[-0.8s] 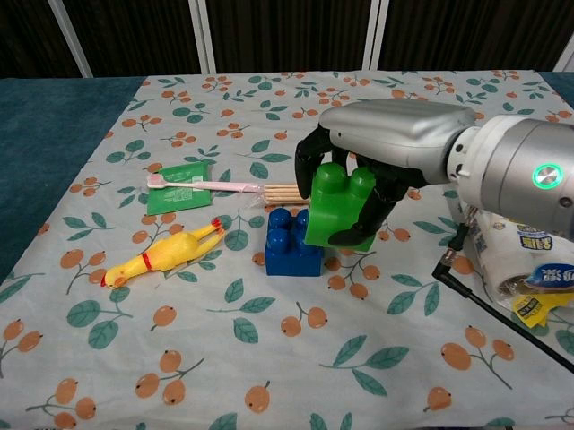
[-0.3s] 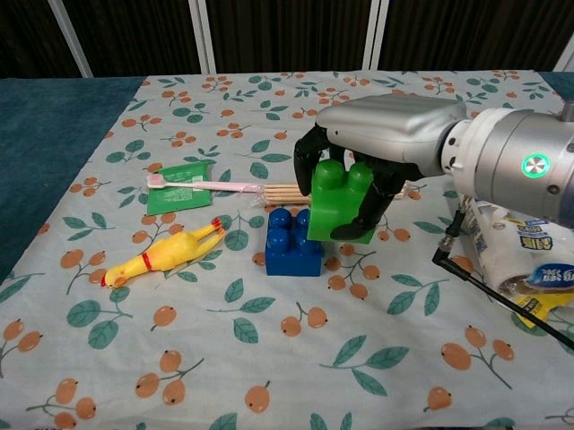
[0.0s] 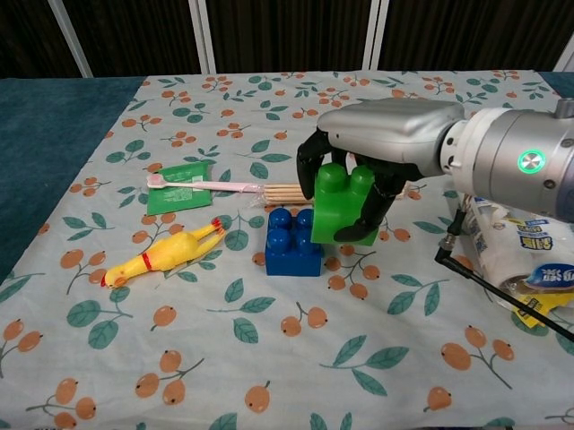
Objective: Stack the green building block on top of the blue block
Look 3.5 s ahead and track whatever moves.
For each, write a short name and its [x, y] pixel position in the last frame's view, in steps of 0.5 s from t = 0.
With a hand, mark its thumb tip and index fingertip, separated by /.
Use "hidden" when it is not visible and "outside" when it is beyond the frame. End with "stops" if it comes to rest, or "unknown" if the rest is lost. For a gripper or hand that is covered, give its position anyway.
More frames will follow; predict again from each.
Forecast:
green building block: [345, 205] [341, 209] [337, 213] [334, 221] [330, 228] stops
five-fingered robot hand: [335, 237]/[309, 197] [331, 241]/[303, 202] [328, 244]/[301, 207] [324, 250]/[300, 216] [320, 259]/[298, 226] [320, 260]/[299, 227] [339, 242]/[272, 141] [500, 210]/[436, 93]

